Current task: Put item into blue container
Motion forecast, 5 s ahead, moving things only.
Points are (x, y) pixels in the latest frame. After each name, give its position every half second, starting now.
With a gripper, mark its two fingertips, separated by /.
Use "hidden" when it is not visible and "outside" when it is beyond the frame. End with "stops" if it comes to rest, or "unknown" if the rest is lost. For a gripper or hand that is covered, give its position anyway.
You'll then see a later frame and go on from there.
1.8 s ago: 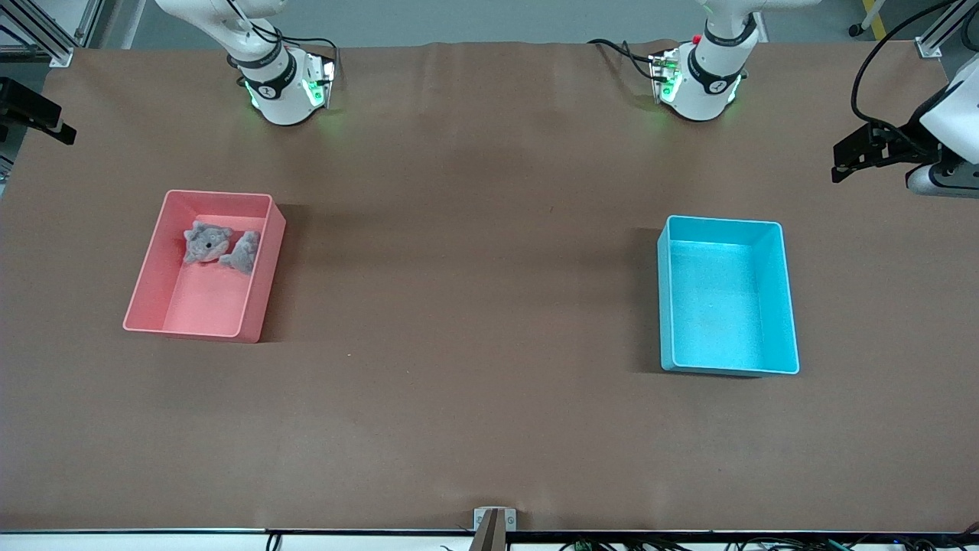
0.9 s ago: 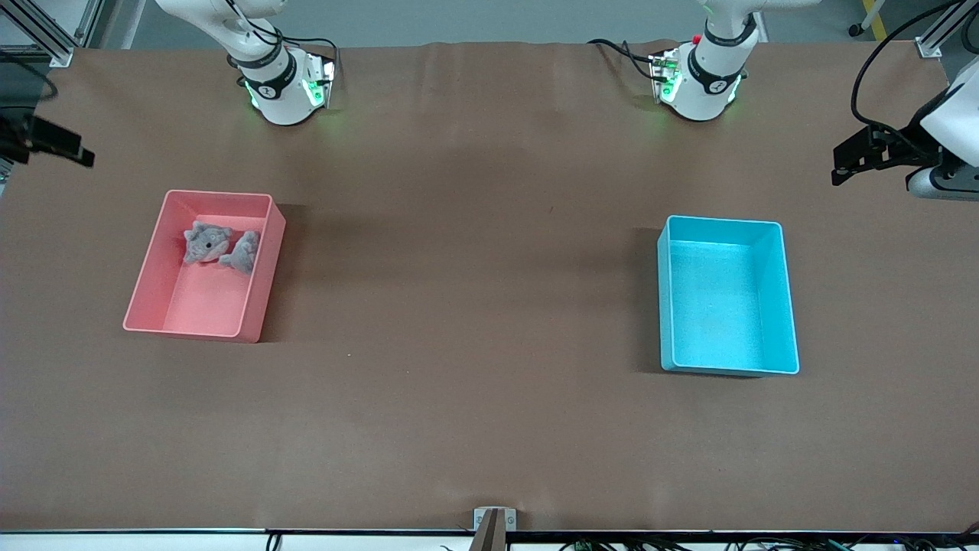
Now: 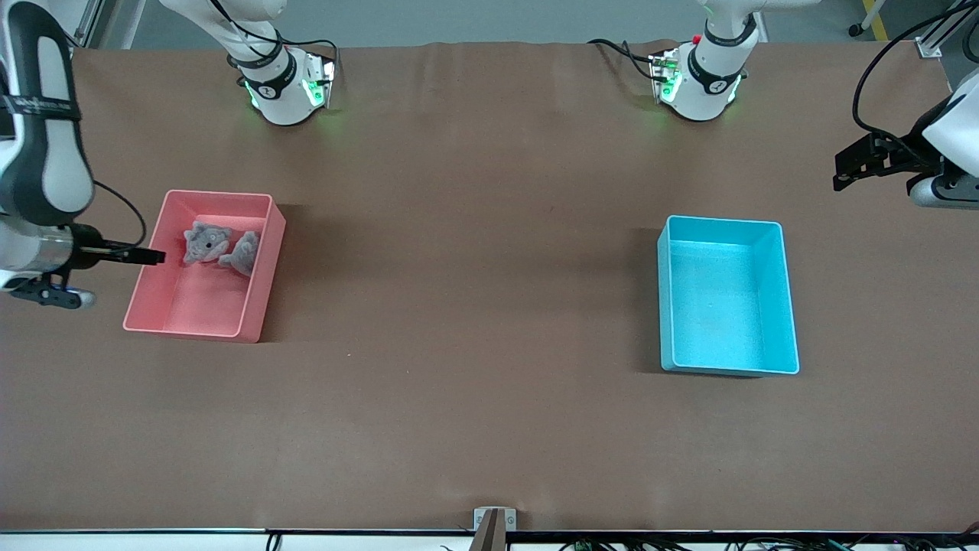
gray plush toy with white face: (206, 242) (206, 242) (206, 242) (206, 242) (207, 242) (209, 244) (211, 247) (277, 245) (382, 240) (429, 249) (461, 262)
robot's left gripper: (837, 186)/(905, 190) (837, 186)/(906, 190) (837, 186)/(905, 190) (837, 187)/(905, 190) (837, 187)/(905, 190) (838, 187)/(906, 190) (845, 189)/(912, 192) (842, 192)/(909, 195) (779, 227)/(839, 233) (695, 266)/(747, 263) (607, 269)/(649, 249)
robot's right gripper: (122, 248)/(163, 257) (168, 236)/(204, 247) (176, 230)/(210, 244) (185, 228)/(215, 244) (200, 231)/(212, 238) (192, 235)/(197, 237) (148, 238)/(154, 242) (272, 238)/(276, 242) (393, 231)/(396, 236) (461, 245)/(464, 250) (485, 259)/(488, 266)

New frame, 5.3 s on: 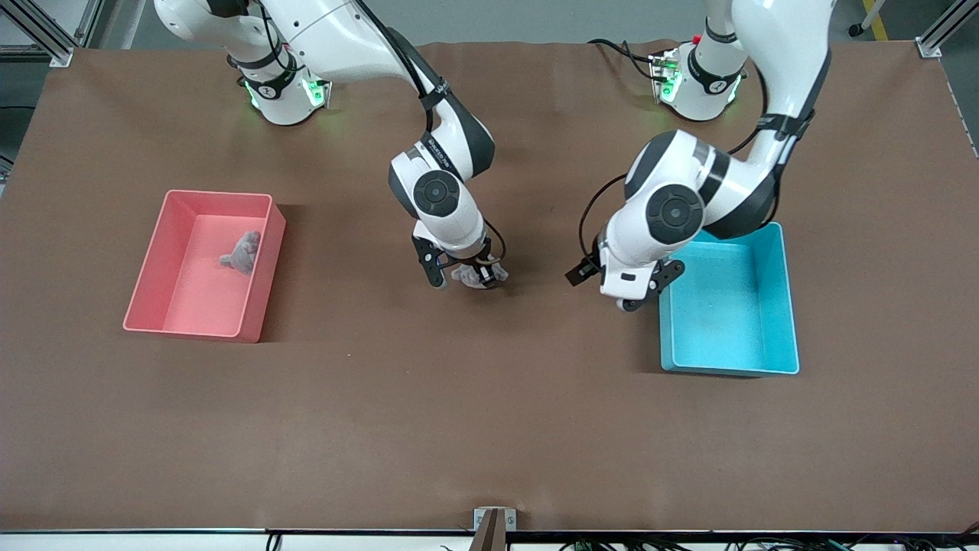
gray plush toy with white face: (479, 269) (479, 269) (479, 269) (479, 270) (482, 271) (528, 278) (620, 285) (714, 275) (715, 273) (725, 285) (739, 292)
plain gray plush toy: (240, 253) (240, 253) hidden (240, 253) (240, 253) (240, 253) (241, 252) (243, 250) (240, 252) (223, 257) (261, 259)
robot's left gripper: (577, 275)/(612, 248) (542, 287)/(565, 253) (495, 283)/(509, 247) (474, 282)/(486, 248) (476, 274)/(481, 259) (512, 282)/(518, 273) (621, 288)/(631, 280) (714, 276)/(725, 270) (710, 275)/(721, 269) (715, 286)/(756, 263) (724, 282)/(771, 258)
robot's right gripper: (480, 257)/(490, 277) (430, 250)/(454, 283) (296, 246)/(322, 280) (231, 242)/(250, 277) (214, 235)/(229, 269) (227, 233)/(239, 265) (237, 234)/(250, 266) (249, 238)/(260, 259) (248, 248)/(252, 255) (217, 254)/(222, 260) (248, 255)/(253, 263)

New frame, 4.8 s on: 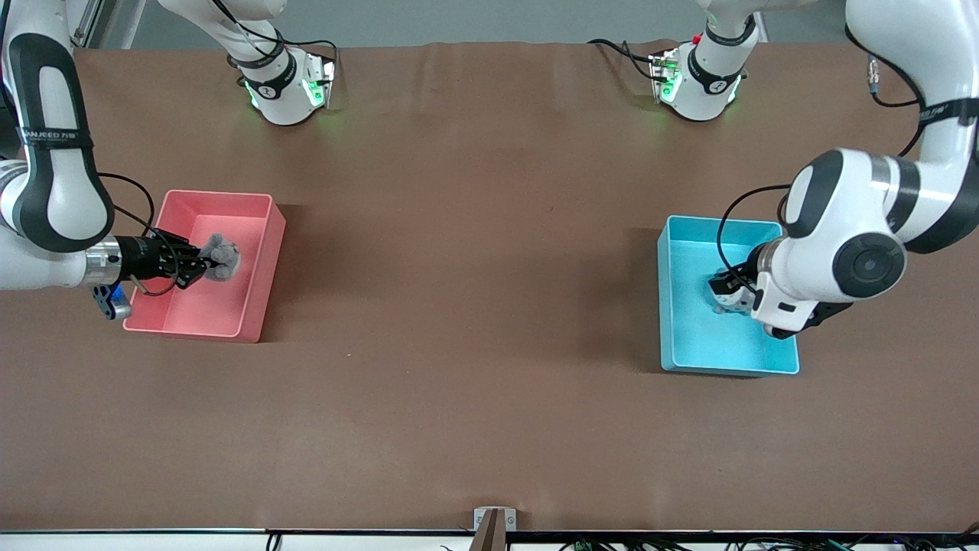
plain gray plush toy: (219, 259) (308, 260) (395, 259) (470, 255) (482, 256) (484, 259) (494, 260) (503, 267) hidden hidden hidden
robot's left gripper: (721, 278)/(766, 255) (714, 281)/(763, 258) (706, 281)/(755, 260) (675, 281)/(725, 264) (627, 291)/(671, 270) (574, 298)/(613, 273) (514, 291)/(545, 260) (487, 264)/(512, 231) (494, 276)/(513, 241) (496, 285)/(513, 249) (494, 279)/(508, 252)
robot's right gripper: (215, 254)/(220, 261) (304, 255)/(308, 264) (423, 252)/(426, 261) (470, 250)/(472, 258) (483, 251)/(486, 259) (466, 250)/(477, 281) (383, 254)/(408, 290) (254, 258)/(295, 282) (153, 263)/(203, 274) (47, 253)/(104, 258) (32, 255)/(94, 258)

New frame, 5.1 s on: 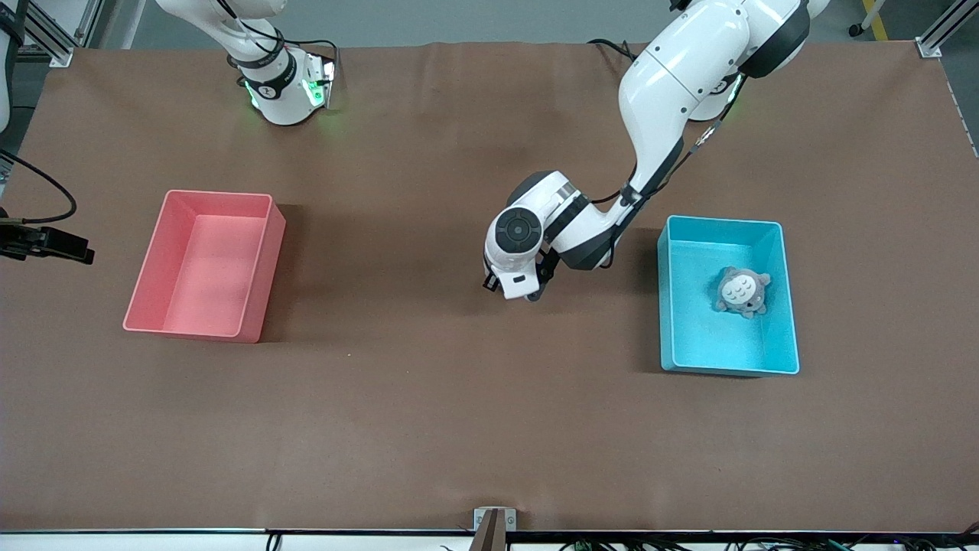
plain gray plush toy: hidden hidden hidden (611, 327) (659, 304) (716, 281) (729, 270) (721, 290) (711, 311) (708, 318) (708, 318)
robot's left gripper: (495, 278)/(507, 254) (506, 285)/(512, 277) (544, 313)/(552, 306) (602, 318)/(612, 313) (660, 293)/(672, 290) (716, 279)/(728, 276) (724, 270)/(735, 267) (718, 305)/(748, 296) (725, 323)/(772, 309) (785, 284)/(842, 265) (825, 238)/(891, 220)
robot's right gripper: (28, 254)/(90, 258) (29, 253)/(91, 256) (46, 241)/(106, 244) (53, 230)/(111, 231) (27, 194)/(89, 195) (11, 165)/(75, 166) (2, 158)/(68, 158) outside/(65, 158) (1, 151)/(68, 150) (7, 145)/(72, 144) outside/(66, 142)

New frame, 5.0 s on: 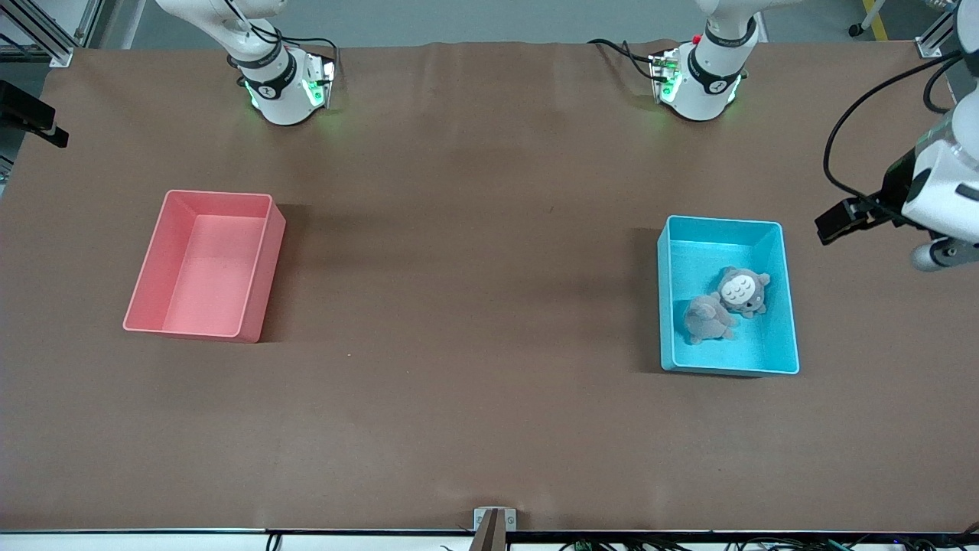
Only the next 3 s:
robot's left gripper: (824, 239)/(890, 222) (825, 209)/(895, 198) (846, 171)/(915, 168) (826, 167)/(894, 166) (822, 177)/(890, 176) stops

